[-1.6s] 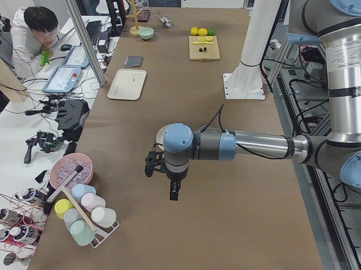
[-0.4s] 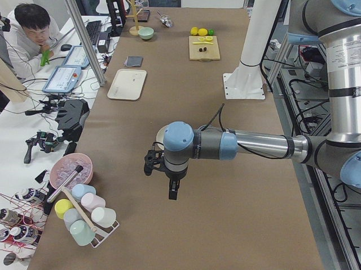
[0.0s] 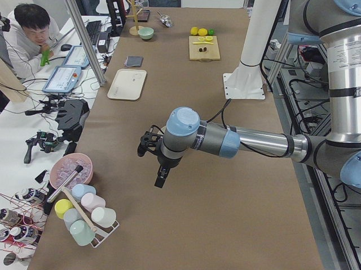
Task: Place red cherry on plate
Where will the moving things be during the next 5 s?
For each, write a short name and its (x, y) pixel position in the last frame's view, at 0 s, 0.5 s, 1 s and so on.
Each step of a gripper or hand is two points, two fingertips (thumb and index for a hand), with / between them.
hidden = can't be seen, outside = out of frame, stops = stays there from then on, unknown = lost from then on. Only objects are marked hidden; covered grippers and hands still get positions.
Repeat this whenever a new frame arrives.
round cream plate: (174, 137) (174, 137) (174, 137) (174, 137) (174, 136) (174, 136) (174, 133) (173, 126) (173, 112) (172, 100) (173, 92)
robot's left gripper: (158, 185)/(166, 166) (147, 185)/(157, 166) (152, 175)/(161, 156) (163, 165)/(169, 148) (168, 165)/(171, 150) (169, 161)/(171, 149) (171, 154)/(171, 151) (171, 148)/(171, 148) (171, 128)/(171, 127) (171, 110)/(171, 109) (174, 96)/(174, 95)
robot's right gripper: outside outside (177, 2)/outside (176, 13)/(176, 9) stops

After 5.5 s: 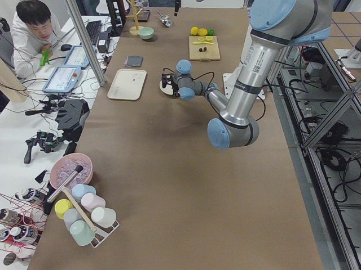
pair of dark red cherries: (202, 49) (202, 49) (202, 49) (202, 49) (202, 49) (202, 49) (202, 49) (197, 55) (191, 61) (184, 68) (176, 75)
robot's left gripper: (173, 97)/(173, 91) (163, 99)/(163, 87) (148, 120)/(153, 107) (154, 148)/(158, 133) (154, 150)/(158, 135) (154, 150)/(158, 135) (153, 152)/(157, 137) stops
robot's right gripper: (176, 18)/(176, 14) (180, 25)/(180, 21) (189, 36)/(190, 31) (197, 47)/(197, 42) (201, 53)/(201, 47) (201, 55)/(200, 51) (200, 54)/(200, 52) (198, 55)/(198, 53) (192, 60)/(192, 59) (181, 71)/(181, 70) (172, 79)/(172, 77)

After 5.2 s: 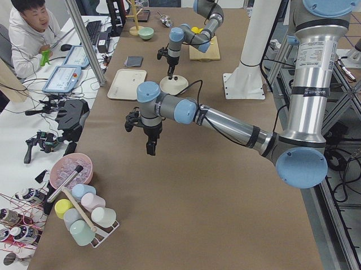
person's hand: (49, 46)/(51, 53) (49, 46)/(51, 53) (49, 46)/(51, 53) (49, 46)/(51, 53) (49, 46)/(51, 53) (49, 46)/(51, 53) (49, 46)/(51, 53) (46, 42)/(49, 49) (43, 40)/(46, 46) (43, 46)/(46, 51) (42, 52)/(45, 56)
robot's left gripper: (153, 155)/(157, 140) (153, 158)/(157, 142) (158, 172)/(161, 155) (163, 205)/(168, 184) (163, 216)/(169, 193) stops
robot's right gripper: (170, 81)/(171, 79) (169, 83)/(171, 78) (166, 70)/(168, 62) (163, 41)/(163, 35) (164, 13)/(161, 7) (175, 2)/outside (181, 5)/outside (179, 6)/(176, 1) (178, 3)/outside stops

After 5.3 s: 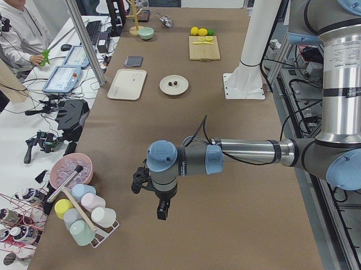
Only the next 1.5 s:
person's hand: (42, 56)/(45, 60) (53, 67)/(57, 73) (63, 73)/(68, 79) (70, 64)/(76, 64)

